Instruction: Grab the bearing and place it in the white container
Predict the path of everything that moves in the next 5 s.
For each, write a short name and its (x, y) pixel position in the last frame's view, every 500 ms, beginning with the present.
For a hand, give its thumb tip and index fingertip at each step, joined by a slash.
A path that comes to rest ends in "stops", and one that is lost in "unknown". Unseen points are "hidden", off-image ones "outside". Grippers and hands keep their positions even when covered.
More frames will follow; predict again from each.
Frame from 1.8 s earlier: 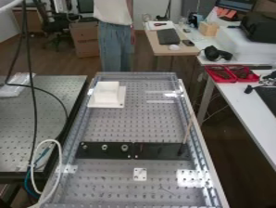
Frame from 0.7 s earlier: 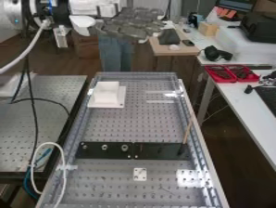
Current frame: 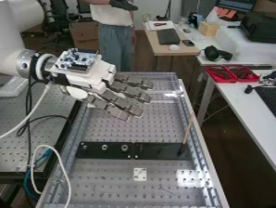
five-fingered robot hand: (116, 90)/(153, 86) (116, 117)/(147, 120) (116, 138)/(135, 141) (117, 138)/(133, 140) (118, 139)/(131, 138) (119, 139)/(129, 136) (115, 139)/(124, 135) (115, 139)/(122, 134) (121, 143)/(129, 138) (124, 147)/(133, 142) (124, 148)/(132, 145)
human hand, black glove on the left: (131, 5)/(138, 8) (130, 15)/(138, 19) (129, 23)/(137, 28) (129, 23)/(136, 27) (129, 22)/(136, 27) (128, 22)/(135, 26) (128, 23)/(135, 27) (129, 24)/(136, 28) (131, 27)/(138, 30) (132, 29)/(139, 32) (133, 29)/(139, 33)
human hand, bare on the right: (133, 41)/(134, 46) (133, 41)/(134, 46) (133, 41)/(134, 46) (131, 40)/(132, 45) (130, 40)/(131, 44) (128, 39)/(129, 43) outside outside outside outside outside

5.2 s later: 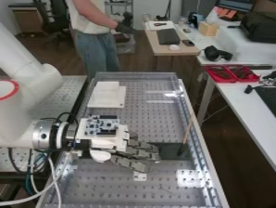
five-fingered robot hand: (123, 149)/(131, 146) (123, 149)/(130, 147) (123, 149)/(130, 147) (123, 149)/(129, 148) (123, 136)/(129, 134) (122, 123)/(129, 121) (120, 105)/(128, 103) (116, 89)/(123, 88) (108, 77)/(115, 76) (100, 72)/(107, 72) (102, 76)/(109, 76)
human hand, black glove on the left: (133, 30)/(139, 33) (133, 30)/(139, 34) (133, 30)/(140, 34) (133, 31)/(140, 34) (132, 24)/(138, 27) (131, 18)/(137, 21) (128, 10)/(134, 14) (122, 5)/(128, 8) (117, 4)/(122, 8) (116, 5)/(122, 9) (118, 7)/(124, 11)

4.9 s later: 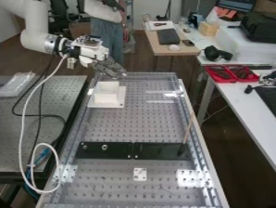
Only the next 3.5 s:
five-fingered robot hand: (102, 74)/(109, 74) (102, 84)/(110, 84) (102, 86)/(116, 82) (102, 66)/(121, 60) (107, 52)/(129, 44) (116, 49)/(140, 41) (115, 47)/(139, 38) (113, 48)/(138, 39)
human hand, bare on the right: (125, 38)/(127, 42) (126, 38)/(127, 42) (130, 37)/(132, 41) (152, 36)/(161, 36) (158, 38)/(169, 35) (159, 38)/(169, 36) (159, 35)/(166, 30) outside

